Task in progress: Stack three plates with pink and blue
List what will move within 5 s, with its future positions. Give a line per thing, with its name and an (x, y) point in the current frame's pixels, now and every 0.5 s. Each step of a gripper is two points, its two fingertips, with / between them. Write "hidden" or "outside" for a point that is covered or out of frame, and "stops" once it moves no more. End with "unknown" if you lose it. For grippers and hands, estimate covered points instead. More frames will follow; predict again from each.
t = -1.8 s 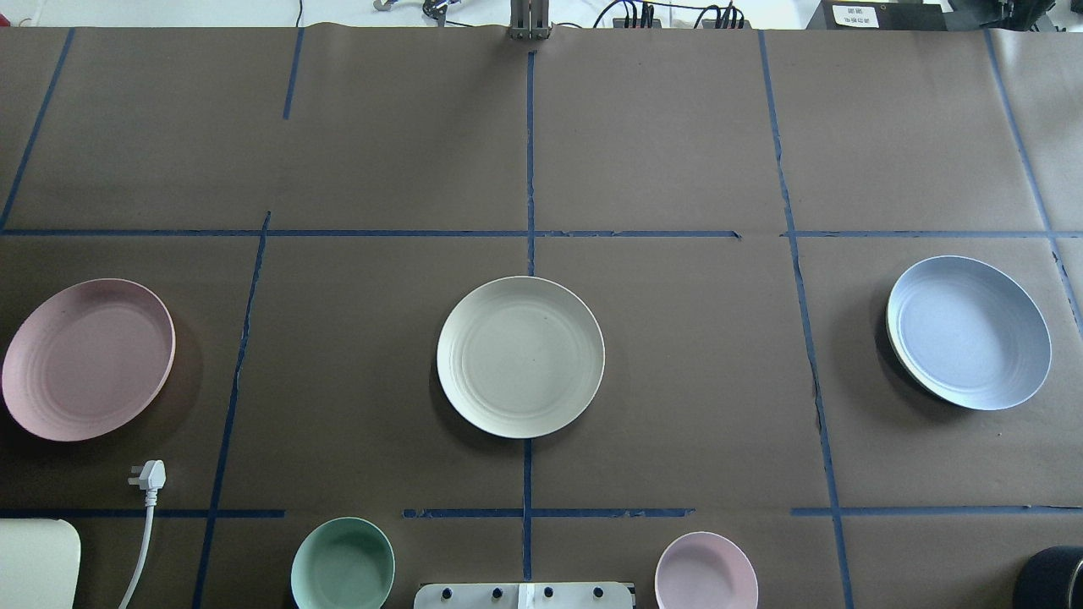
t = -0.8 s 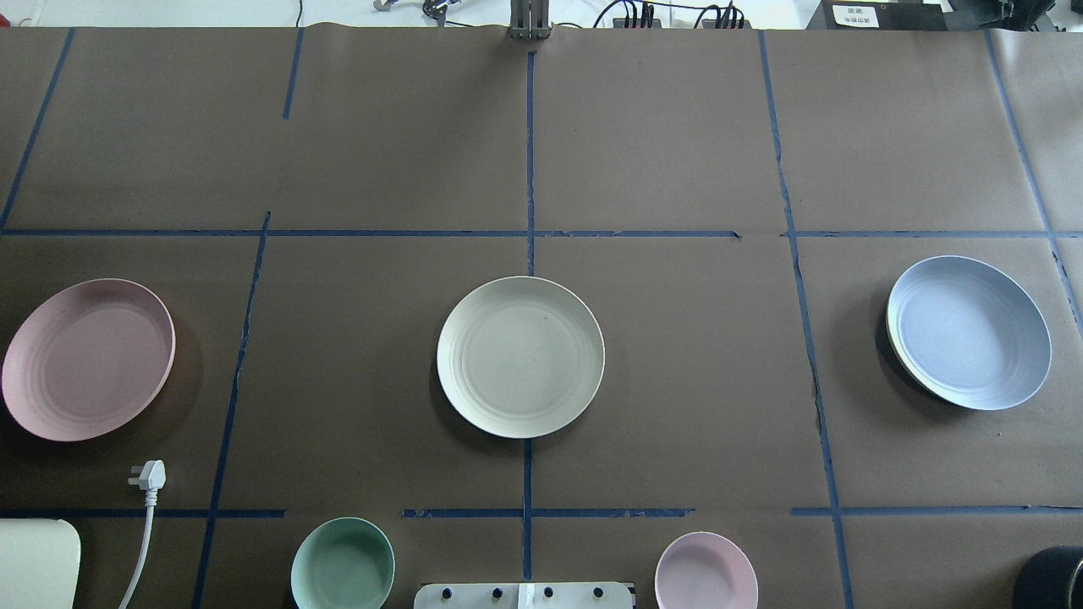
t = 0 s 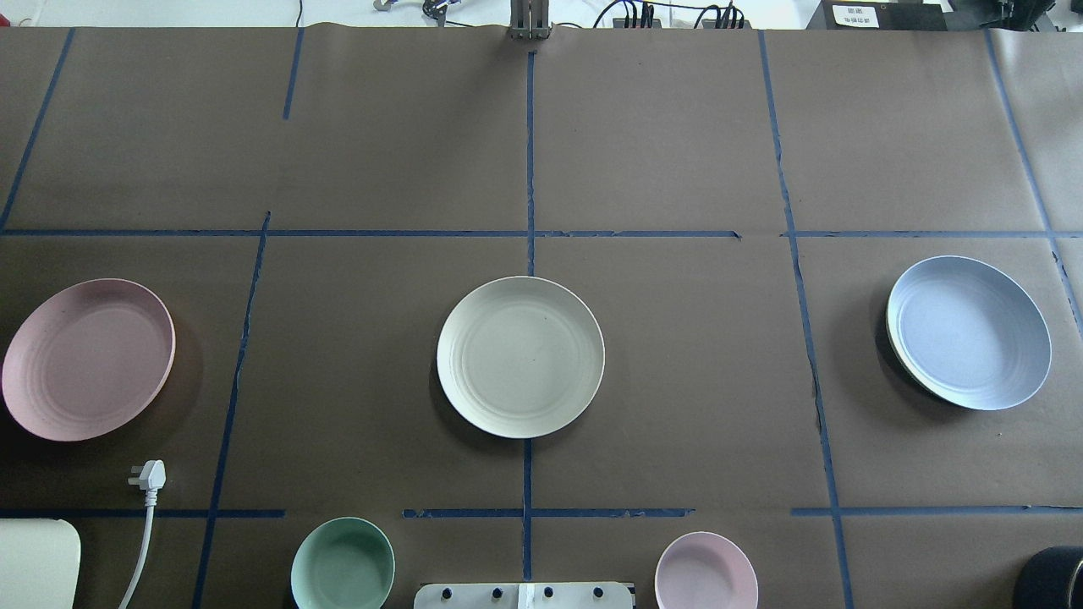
pink plate: (88, 359) (88, 359) (88, 359) (88, 359) (96, 359) (107, 359) (119, 359) (215, 281) (378, 291) (458, 310) (492, 334)
robot's left gripper: outside outside outside/(50, 317) outside/(40, 344) (15, 355)/(28, 355) (18, 356)/(27, 356) (42, 356)/(44, 356) (146, 288)/(148, 287) (304, 288)/(307, 287) (419, 349)/(422, 349) (444, 359)/(448, 358)

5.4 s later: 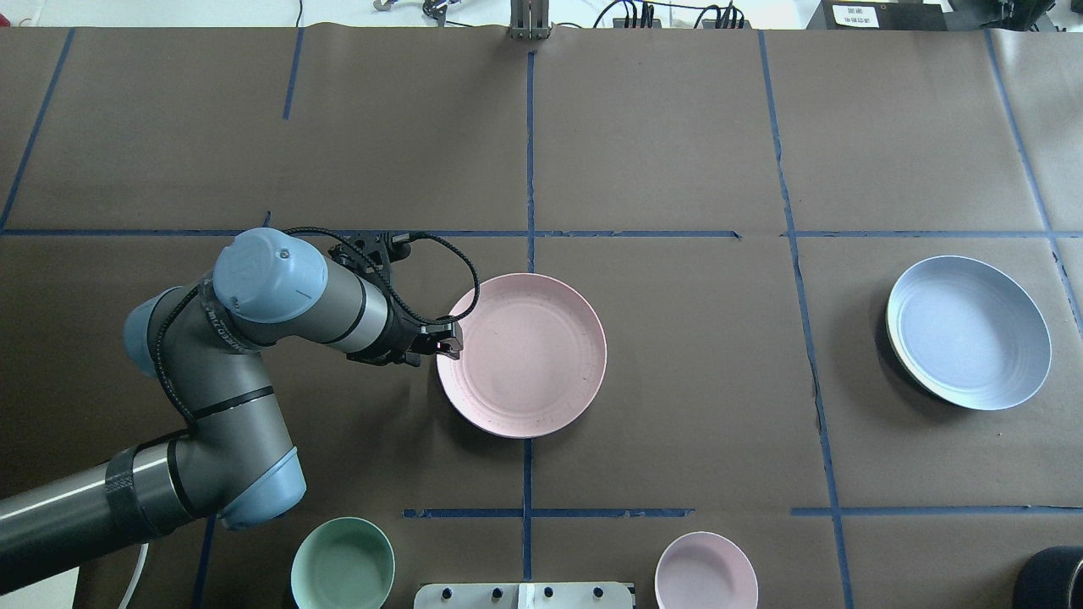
blue plate: (968, 333) (968, 333) (968, 333) (968, 333) (968, 333) (968, 333) (968, 333) (965, 332) (949, 324) (859, 293) (706, 265)
robot's left gripper: (421, 360)/(452, 355) (300, 322)/(361, 321) (32, 273)/(97, 296) outside outside stops
robot's right gripper: outside outside outside outside outside (1064, 319)/outside (1017, 319)/(1068, 324) (1009, 326)/(1038, 329) (1013, 326)/(1017, 326) (945, 282)/(948, 283) (758, 275)/(761, 276)

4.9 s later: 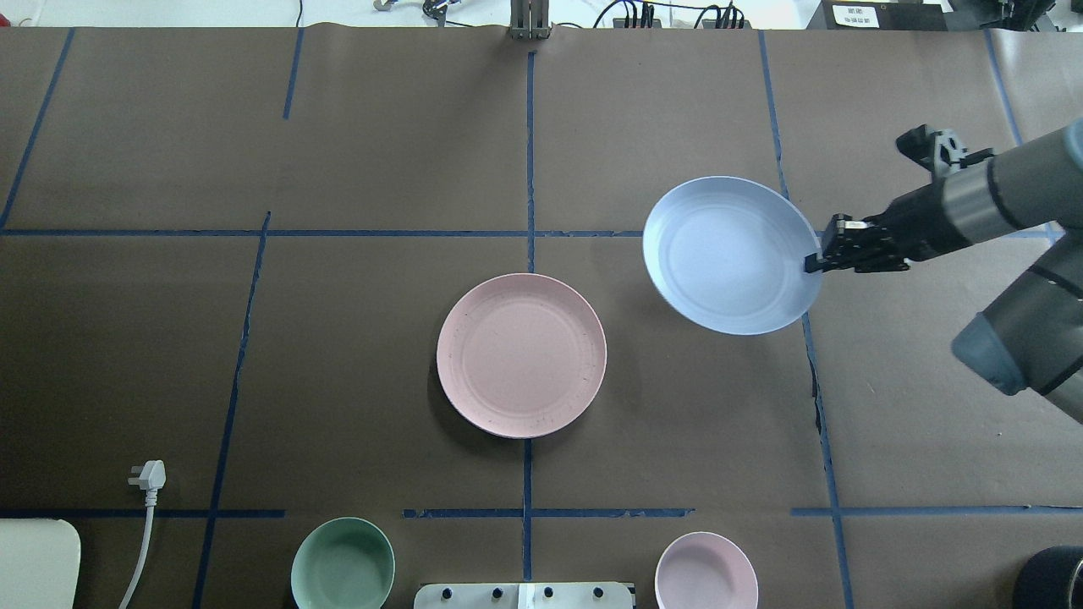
blue plate: (733, 255) (623, 296) (520, 336) (521, 352) stops
robot's right gripper: (803, 267)/(806, 268) (650, 305)/(653, 306) (598, 344)/(601, 345) (591, 349)/(613, 354) (654, 281)/(713, 289) (869, 217)/(930, 209) outside outside stops

